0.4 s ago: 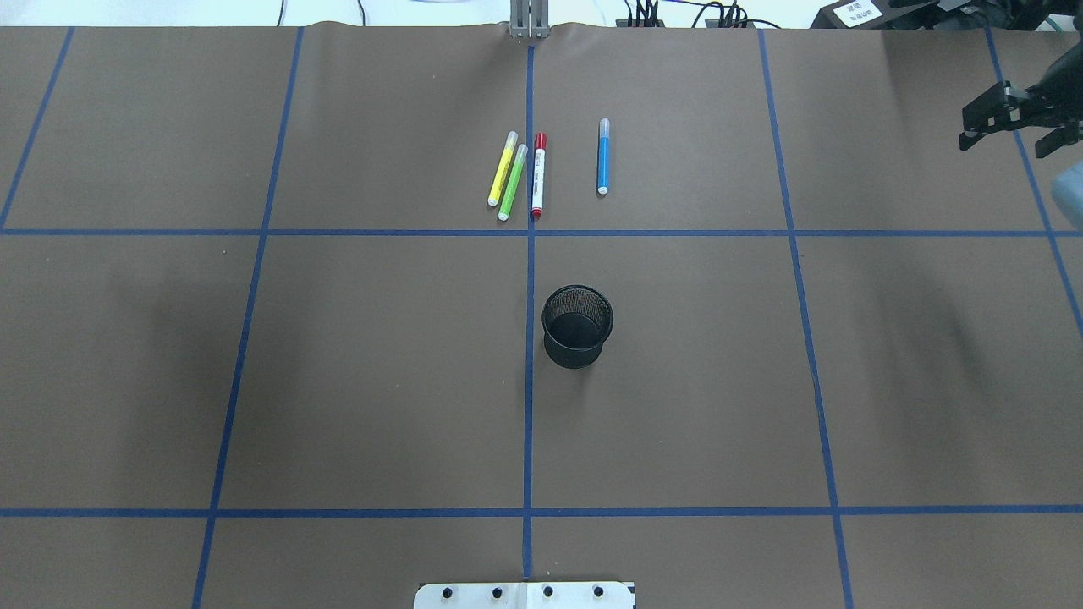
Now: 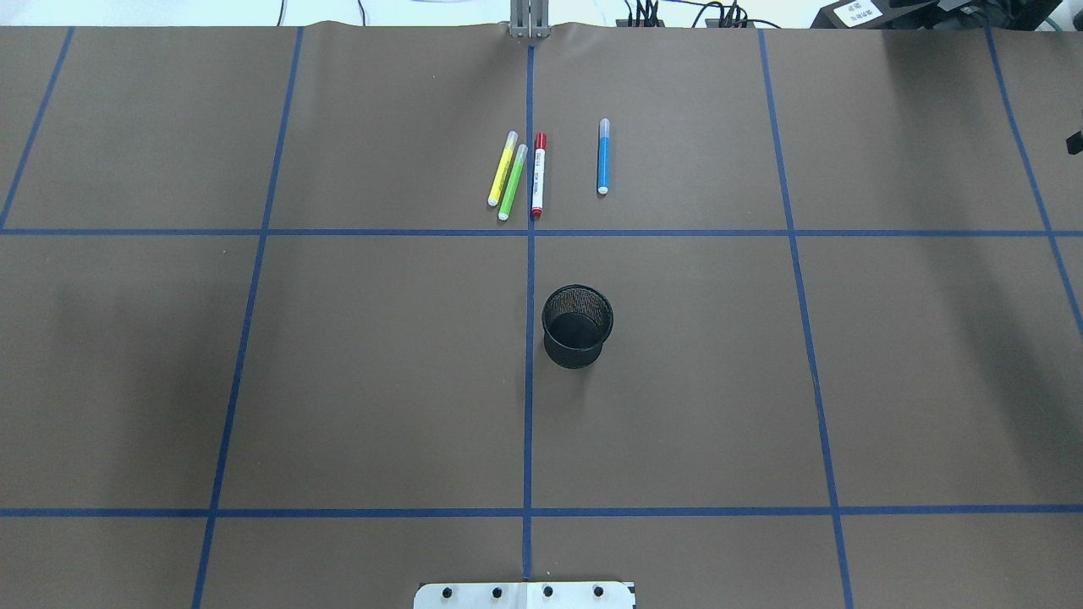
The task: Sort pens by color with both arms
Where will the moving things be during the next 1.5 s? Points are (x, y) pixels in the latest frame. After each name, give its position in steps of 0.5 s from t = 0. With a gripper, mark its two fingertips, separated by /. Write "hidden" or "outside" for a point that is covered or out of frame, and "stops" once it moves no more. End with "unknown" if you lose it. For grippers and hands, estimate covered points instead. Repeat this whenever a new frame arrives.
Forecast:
robot's right gripper: (1067, 150)/outside outside outside outside

